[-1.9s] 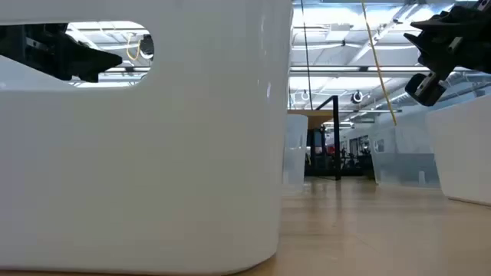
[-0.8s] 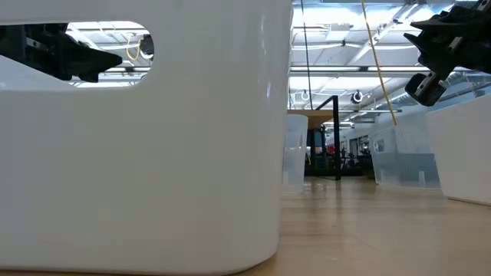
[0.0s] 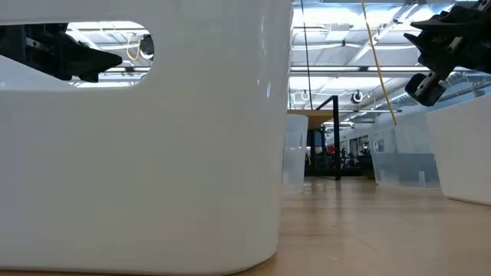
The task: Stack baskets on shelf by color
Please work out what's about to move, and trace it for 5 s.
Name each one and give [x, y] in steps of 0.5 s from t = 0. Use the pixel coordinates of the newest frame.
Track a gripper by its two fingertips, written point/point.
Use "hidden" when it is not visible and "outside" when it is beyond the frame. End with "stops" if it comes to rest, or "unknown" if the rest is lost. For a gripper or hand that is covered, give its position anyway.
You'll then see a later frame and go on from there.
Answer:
robot's left gripper: [140, 49]/[138, 48] [140, 49]/[138, 48] [141, 51]/[139, 50] [142, 34]/[141, 34] [143, 26]/[142, 24] [132, 84]/[134, 80] [89, 130]/[96, 128] [78, 140]/[84, 141] [93, 128]/[94, 128] [150, 38]/[150, 38] [206, 69]/[206, 69]
robot's right gripper: [412, 32]/[408, 39] [412, 32]/[408, 39] [409, 34]/[405, 41] [390, 36]/[387, 42] [381, 34]/[379, 39] [367, 60]/[367, 64] [363, 66]/[364, 73] [361, 69]/[363, 75] [362, 60]/[364, 67] [363, 51]/[365, 58] [364, 48]/[365, 56]

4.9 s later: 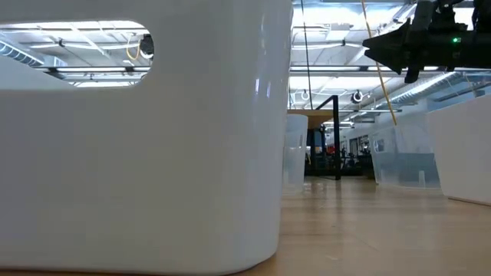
white plastic basket: [142, 136] [142, 136] [142, 136] [142, 136] [142, 136] [142, 136] [142, 136] [142, 136] [151, 137] [166, 138] [175, 138]
robot's left gripper: [207, 58]/[207, 58] [206, 80]/[206, 80] [204, 77]/[204, 76] [249, 44]/[248, 42] [244, 121]/[245, 123] [237, 137]/[237, 139] [238, 138]/[238, 138] [239, 137]/[239, 138] [236, 140]/[236, 140] [229, 114]/[229, 114] [206, 32]/[205, 32]
robot's right gripper: [364, 48]/[365, 56] [362, 51]/[364, 58] [363, 48]/[364, 56] [364, 41]/[365, 50] [366, 31]/[365, 41] [366, 31]/[365, 41] [366, 31]/[365, 41] [366, 31]/[365, 41] [366, 29]/[365, 40] [367, 27]/[366, 38] [364, 37]/[363, 46]

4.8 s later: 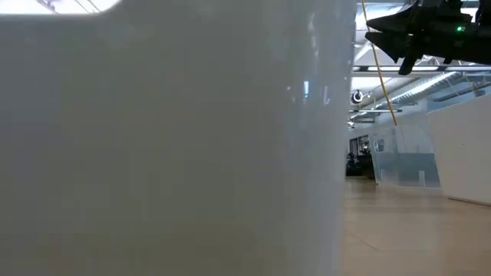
robot's left gripper: [207, 75]/[207, 74] outside [206, 14]/[207, 14] [201, 55]/[201, 55] [199, 57]/[199, 59] [197, 61]/[198, 63] [200, 59]/[200, 62] [286, 45]/[288, 44] [350, 51]/[353, 47] [405, 56]/[416, 52] [400, 95]/[411, 95]
robot's right gripper: [367, 28]/[366, 39] [363, 41]/[362, 50] [361, 47]/[361, 55] [360, 55]/[361, 63] [360, 53]/[362, 61] [360, 54]/[361, 62] [360, 58]/[361, 65] [353, 41]/[351, 52] [351, 1]/[348, 13] outside outside

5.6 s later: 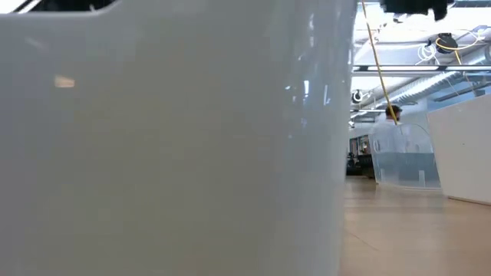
black slotted basket: [411, 168] [411, 168] [411, 168] [410, 168] [407, 168] [401, 148] [383, 99] [351, 54] hidden hidden hidden
robot's left gripper: [340, 73]/[346, 73] [275, 40]/[278, 39] [259, 40]/[262, 39] [253, 50]/[256, 49] [250, 53]/[253, 52] [252, 50]/[254, 50] [269, 52]/[270, 56] [286, 13]/[288, 21] [297, 12]/[296, 26] [291, 20]/[289, 36] [279, 39]/[278, 52]
robot's right gripper: [381, 5]/[385, 12] [411, 100]/[415, 103] [395, 106]/[405, 106] [406, 132]/[417, 130] [418, 155]/[427, 153] [417, 140]/[418, 140] [397, 88]/[397, 88] [349, 48]/[349, 48] [308, 28]/[308, 28] [300, 31]/[301, 31] [298, 24]/[298, 25]

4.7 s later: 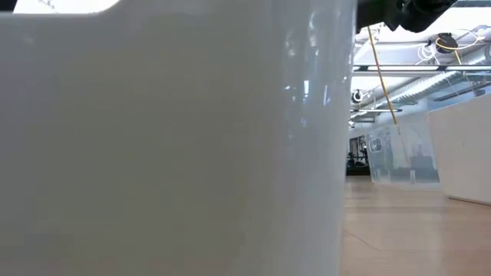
robot's left gripper: [290, 23]/[288, 38] [279, 46]/[279, 48] [257, 37]/[257, 37] [208, 27]/[208, 27] [208, 55]/[208, 55] [200, 69]/[200, 70] [197, 67]/[196, 67] [196, 71]/[194, 76] [183, 73]/[181, 81] [159, 46]/[167, 43] [99, 101]/[118, 95]
robot's right gripper: [300, 29]/[300, 30] [298, 22]/[299, 22] [300, 18]/[305, 21] [303, 22]/[313, 26] [298, 11]/[304, 18] stops

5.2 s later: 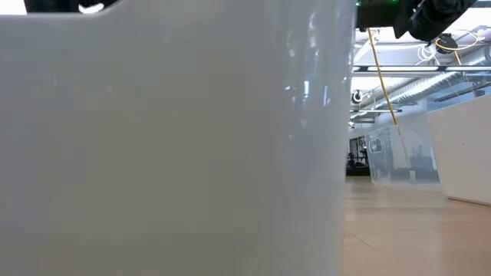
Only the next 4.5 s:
robot's left gripper: [96, 119]/[114, 114] [124, 111]/[125, 110] [145, 65]/[146, 64] outside outside outside [261, 46]/[261, 46] [250, 63]/[250, 63] [253, 63]/[254, 63] [248, 73]/[250, 73]
robot's right gripper: [299, 10]/[305, 17] [295, 22]/[301, 28] outside/[293, 9] outside outside outside outside outside stops

